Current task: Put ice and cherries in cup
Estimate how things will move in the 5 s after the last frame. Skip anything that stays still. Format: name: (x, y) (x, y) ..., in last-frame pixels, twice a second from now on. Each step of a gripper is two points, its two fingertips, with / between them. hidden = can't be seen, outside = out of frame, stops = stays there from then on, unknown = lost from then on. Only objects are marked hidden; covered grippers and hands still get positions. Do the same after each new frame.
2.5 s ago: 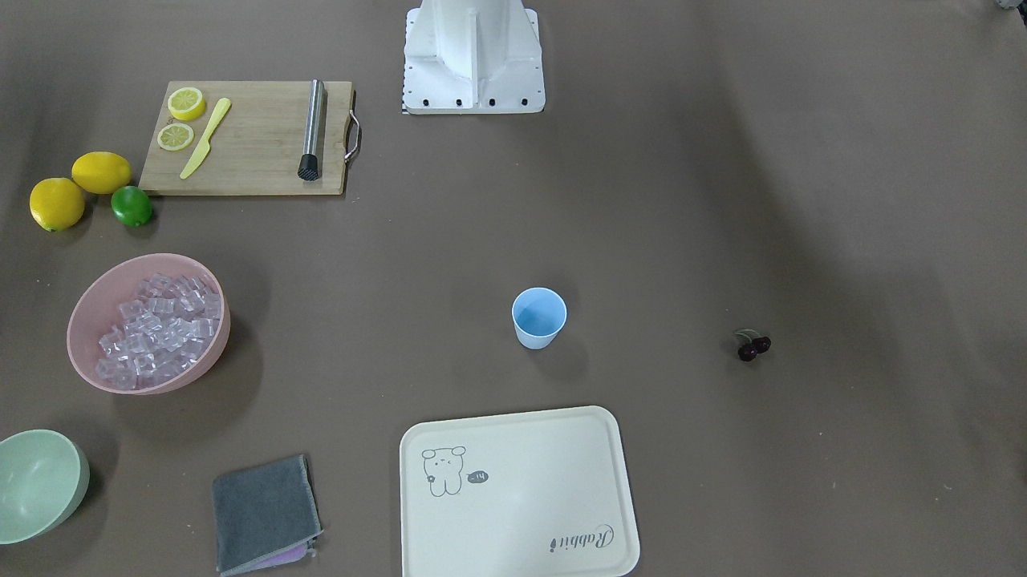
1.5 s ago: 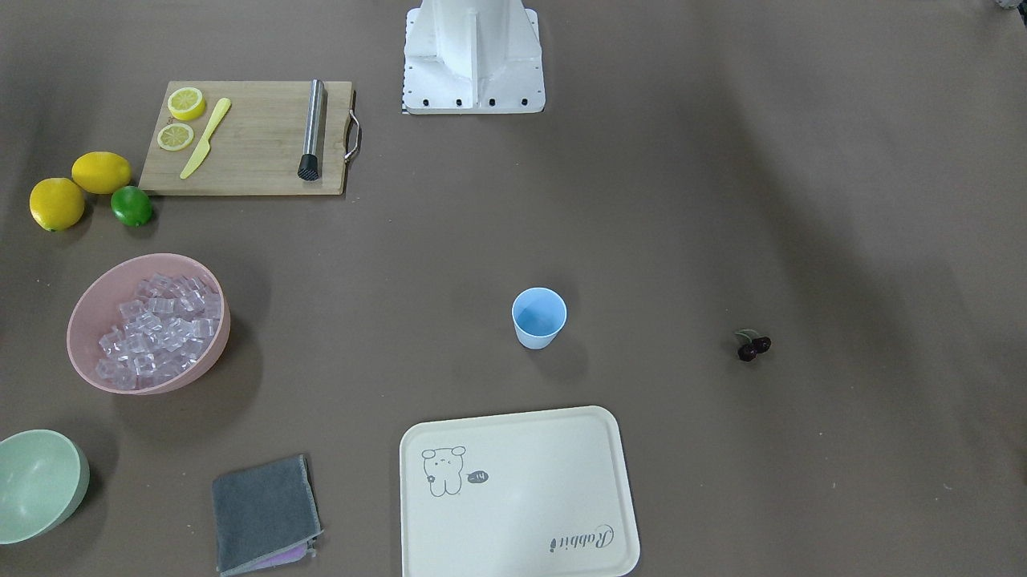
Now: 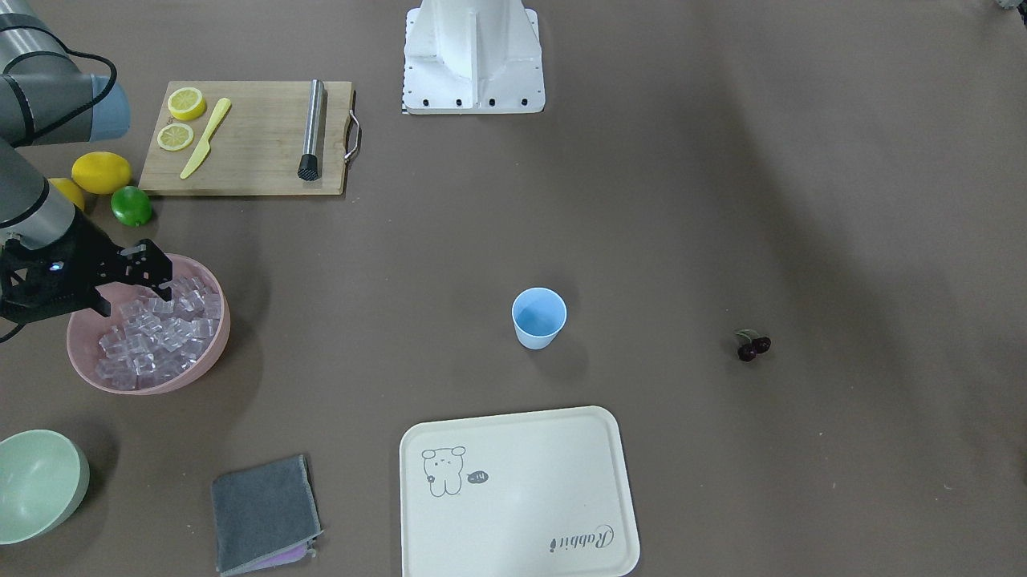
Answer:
clear ice cube: (159, 306) (159, 306) (159, 306) (157, 307) (181, 303) (260, 292) (395, 281) (452, 288) (510, 295) (538, 305) (538, 318)
robot's right gripper: (169, 297)/(112, 312) (168, 304)/(134, 313) (168, 306)/(138, 314) (164, 309)/(145, 314) (169, 303)/(150, 308) (268, 290)/(248, 293) (428, 280)/(409, 280) (511, 301)/(493, 301) (546, 301)/(528, 301) (549, 291)/(512, 294) (418, 291)/(355, 303)

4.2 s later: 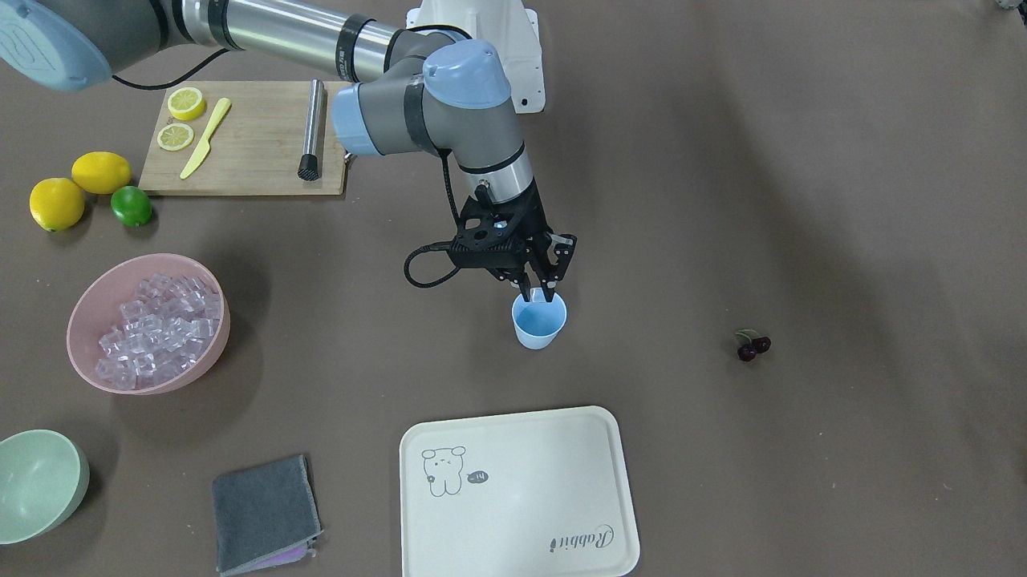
clear ice cube: (538, 298) (538, 311) (538, 324) stops
clear ice cube: (143, 324) (143, 324) (143, 324) (143, 324) (143, 324) (143, 324) (143, 324) (165, 319) (233, 308) (372, 290) (510, 272)
robot's right gripper: (550, 299)/(531, 299) (510, 283)/(452, 292) (314, 297)/(247, 312) (191, 301)/(121, 320) (171, 310)/(110, 326) (160, 319)/(119, 330) (155, 321)/(132, 328) (159, 319)/(141, 325) (256, 299)/(237, 304) (451, 274)/(433, 276) (535, 265)/(518, 265)

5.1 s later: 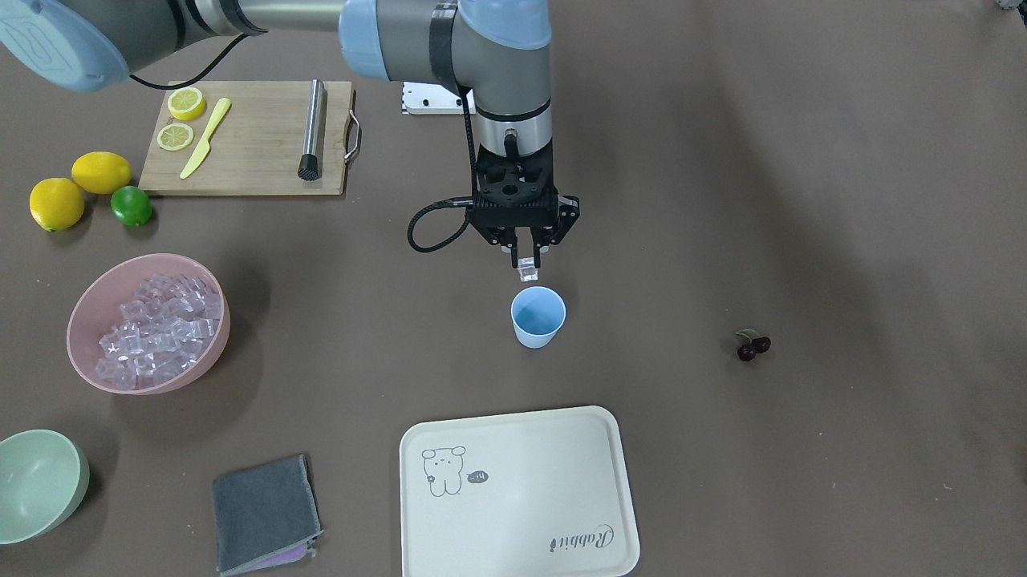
clear ice cube: (528, 269) (534, 291) (540, 312) (542, 322) stops
clear ice cube: (133, 313) (133, 313) (133, 313) (133, 313) (133, 313) (133, 313) (133, 313) (143, 314) (156, 317) (170, 319) (289, 311)
robot's right gripper: (539, 266)/(521, 266) (559, 285)/(541, 285) (563, 287)/(531, 289) (526, 287)/(476, 292) (351, 292)/(301, 302) (189, 295)/(136, 307) (148, 307)/(97, 320) (149, 311)/(107, 323) (142, 314)/(122, 320) (184, 316)/(163, 322) (354, 280)/(334, 284)

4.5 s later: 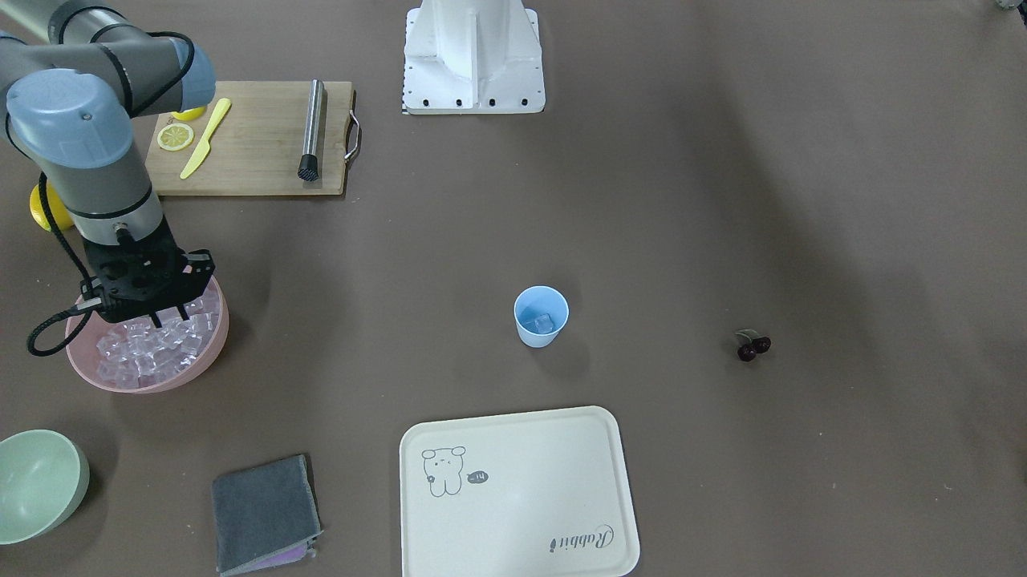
clear ice cube: (170, 319) (293, 310) (416, 302) (540, 293) (540, 303) (539, 312) stops
robot's left gripper: outside outside outside outside outside outside/(1005, 191) (929, 308)/(875, 305) (813, 365)/(752, 361) (745, 358)/(686, 350) (765, 366)/(708, 354) (785, 373)/(729, 361)
robot's right gripper: (188, 316)/(166, 322) (361, 279)/(341, 282) (528, 291)/(509, 293) (550, 297)/(532, 298) (555, 293)/(498, 298) (403, 306)/(334, 319) (123, 339)/(40, 363) outside outside outside outside

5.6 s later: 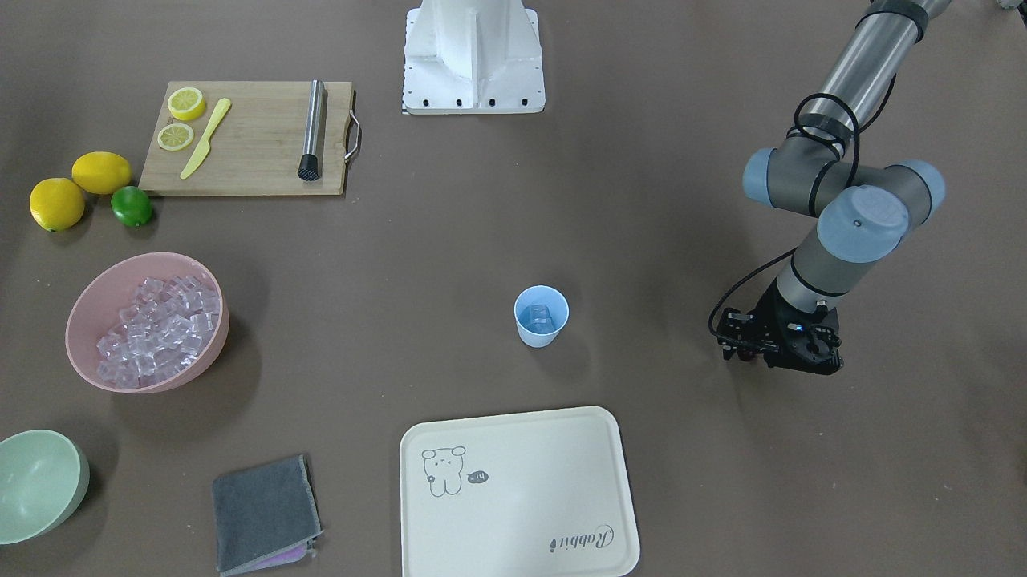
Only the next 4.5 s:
pair of dark cherries: (753, 346) (751, 345) (725, 344) (655, 342) (560, 325) (546, 323) stops
robot's left gripper: (767, 364)/(726, 357) (747, 355)/(724, 351) (736, 357)/(723, 354) (665, 355)/(651, 353) (562, 331)/(548, 330) (536, 316)/(522, 315) (548, 312)/(531, 311) (606, 309)/(559, 306) (850, 285)/(793, 281) outside/(975, 220)

